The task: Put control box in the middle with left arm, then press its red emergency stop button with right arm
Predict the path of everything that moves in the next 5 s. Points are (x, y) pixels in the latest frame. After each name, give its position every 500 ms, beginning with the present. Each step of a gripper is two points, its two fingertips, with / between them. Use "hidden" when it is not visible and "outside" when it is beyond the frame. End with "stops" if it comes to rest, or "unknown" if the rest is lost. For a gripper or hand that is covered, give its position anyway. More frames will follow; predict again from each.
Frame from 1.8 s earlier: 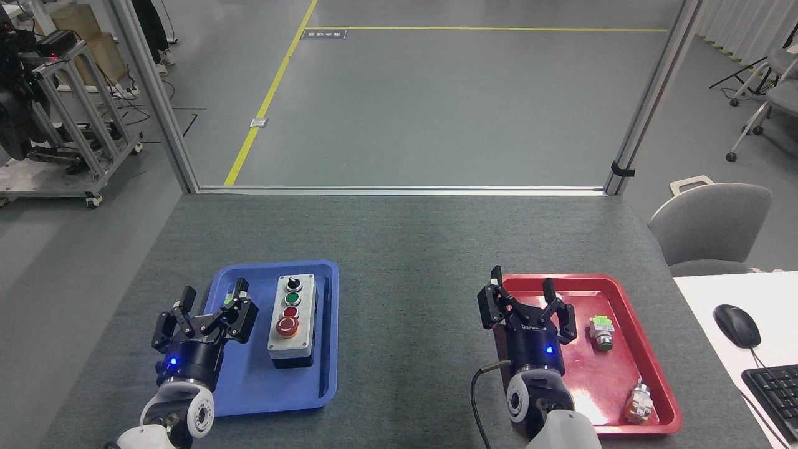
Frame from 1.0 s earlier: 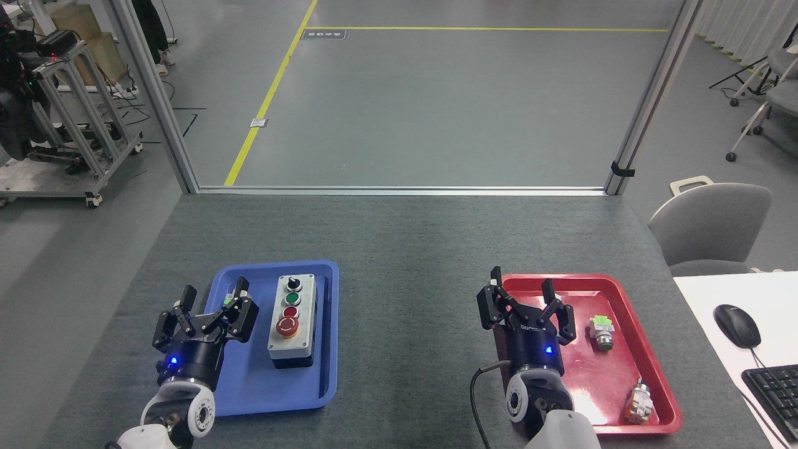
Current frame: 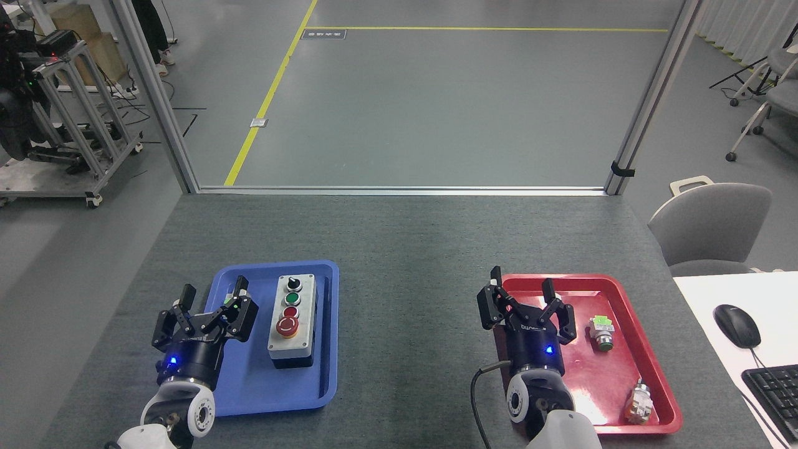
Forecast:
grey control box with buttons: (293, 321) (293, 321) (293, 321) (293, 321) (293, 321) (293, 321) (293, 321) (293, 321) (291, 318) (289, 316) (295, 291)
robot's left gripper: (190, 287)/(237, 277) (188, 282)/(237, 275) (221, 309)/(274, 309) (239, 338)/(291, 337) (261, 338)/(312, 341) (262, 343)/(312, 344) (264, 341)/(312, 342) (263, 339)/(310, 339) (267, 330)/(302, 331) (283, 325)/(283, 325) (289, 303)/(289, 303)
robot's right gripper: (543, 280)/(497, 270) (544, 280)/(498, 270) (549, 283)/(503, 272) (549, 286)/(503, 275) (549, 285)/(503, 274) (550, 285)/(504, 274) (564, 288)/(517, 278) (571, 290)/(525, 279) (577, 292)/(530, 281) stops

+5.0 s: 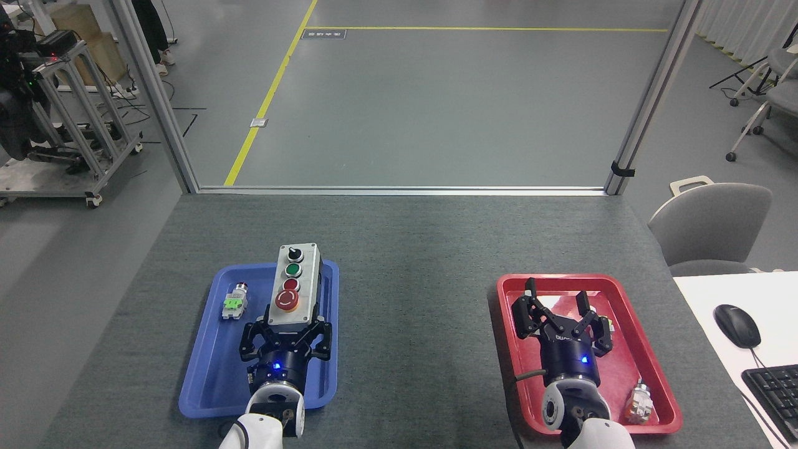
grey control box with buttons: (295, 289) (369, 304) (416, 332) (430, 339) (432, 346) stops
robot's left gripper: (291, 301)/(291, 301) (370, 319)/(370, 319) (414, 345)/(414, 345) (401, 342)/(440, 356) (403, 348)/(448, 367) (371, 372)/(418, 392) (287, 336)/(341, 347) (249, 318)/(302, 316) (241, 306)/(292, 301) (233, 304)/(284, 297) (233, 307)/(284, 301)
robot's right gripper: (577, 293)/(531, 282) (585, 293)/(538, 281) (599, 292)/(553, 278) (614, 287)/(568, 272) (615, 286)/(568, 272) (563, 252)/(560, 252) (456, 282)/(456, 282) (403, 335)/(403, 335) (398, 342)/(398, 342) (422, 330)/(387, 357) (543, 249)/(498, 249)

